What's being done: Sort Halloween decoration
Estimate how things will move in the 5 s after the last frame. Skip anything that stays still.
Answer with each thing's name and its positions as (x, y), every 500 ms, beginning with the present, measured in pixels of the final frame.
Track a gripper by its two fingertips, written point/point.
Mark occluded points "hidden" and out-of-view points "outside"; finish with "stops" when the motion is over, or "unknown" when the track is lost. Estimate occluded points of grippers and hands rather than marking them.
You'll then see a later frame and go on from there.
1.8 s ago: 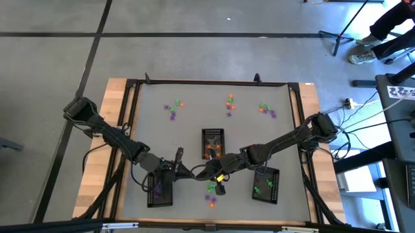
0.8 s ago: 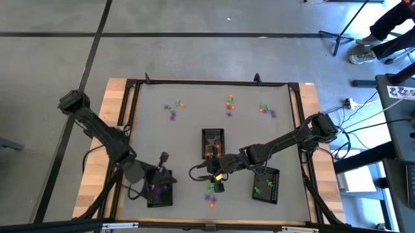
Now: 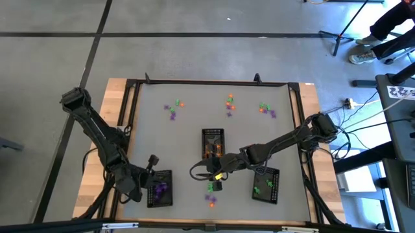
robot's right gripper: (196, 174)/(195, 165) (196, 173)/(195, 164) (193, 171)/(192, 162) (194, 170)/(193, 161) (195, 170)/(194, 161) (195, 170)/(194, 161) (203, 172)/(202, 164) (215, 191)/(213, 183) (213, 186)/(212, 178) (213, 181)/(213, 181) (212, 184)/(212, 183)

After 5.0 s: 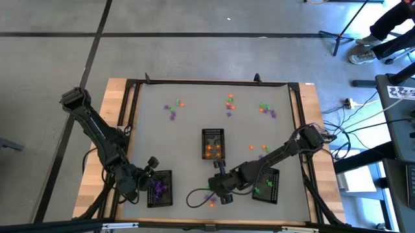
green toy decoration: (211, 186) hidden hidden hidden hidden hidden hidden (259, 185) stops
robot's left gripper: (159, 183)/(157, 187) (159, 183)/(157, 187) (159, 183)/(157, 187) (159, 183)/(157, 187) (159, 183)/(157, 187) (159, 183)/(157, 187) (159, 183)/(157, 187) (161, 181)/(159, 185) (173, 171)/(172, 175) (183, 161)/(183, 166) (188, 153)/(189, 158)
robot's right gripper: (212, 184)/(212, 183) (210, 188)/(209, 183) (208, 186)/(208, 181) (211, 179)/(210, 178) (231, 177)/(231, 176) (253, 183)/(253, 183) (257, 180)/(258, 177) (252, 179)/(253, 173) (243, 179)/(244, 173) (235, 171)/(236, 164) (232, 164)/(232, 157)

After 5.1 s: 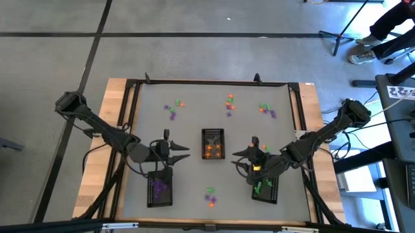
robot's left gripper: (190, 150)/(190, 155) (191, 141)/(192, 145) (190, 137)/(191, 142) (190, 125)/(193, 129) (187, 125)/(189, 128) stops
robot's right gripper: (231, 161)/(232, 154) (229, 137)/(232, 132) (231, 127)/(235, 123) (235, 120)/(239, 117) (244, 116)/(249, 113) (246, 115)/(250, 112) (251, 117)/(256, 115) (260, 116)/(265, 114) (269, 116)/(274, 114) (274, 117)/(279, 115) (273, 119)/(278, 118)

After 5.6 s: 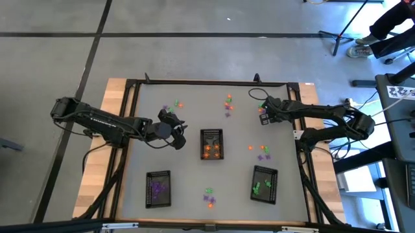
purple toy spider: hidden hidden hidden hidden hidden (231, 162) (215, 156) (206, 141) stops
robot's left gripper: (185, 123)/(187, 126) (185, 122)/(187, 126) (186, 123)/(188, 126) (186, 123)/(188, 126) (187, 128)/(189, 131) (196, 147)/(196, 151) (197, 146)/(197, 150) (198, 143)/(198, 146) (198, 143)/(198, 147) (198, 136)/(198, 140) (198, 136)/(198, 140)
robot's right gripper: (272, 119)/(275, 119) (273, 120)/(273, 120) (266, 121)/(266, 121) (257, 128)/(257, 128) (248, 157)/(248, 157) (232, 165)/(232, 165) (215, 161)/(215, 161) (206, 143)/(206, 143) stops

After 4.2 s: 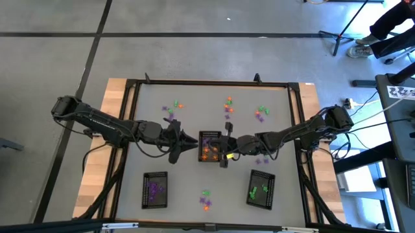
robot's right gripper: (207, 142)/(207, 142) (207, 142)/(207, 142) (207, 146)/(207, 146) (207, 145)/(207, 145) (207, 147)/(207, 147) (207, 146)/(207, 146) (206, 145)/(206, 145) (204, 147)/(204, 147) (203, 147)/(203, 147) (204, 148)/(204, 148) (204, 152)/(206, 141)

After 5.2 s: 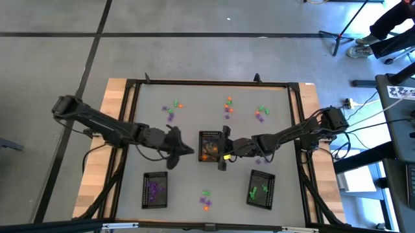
robot's left gripper: (193, 152)/(193, 152) (165, 161)/(165, 161) (150, 178)/(150, 178) (147, 182)/(147, 182) (152, 178)/(153, 184) (165, 142)/(167, 149) (165, 112)/(170, 117) (168, 118)/(172, 122) (168, 122)/(171, 124) (164, 123)/(164, 123) (149, 146)/(149, 146)

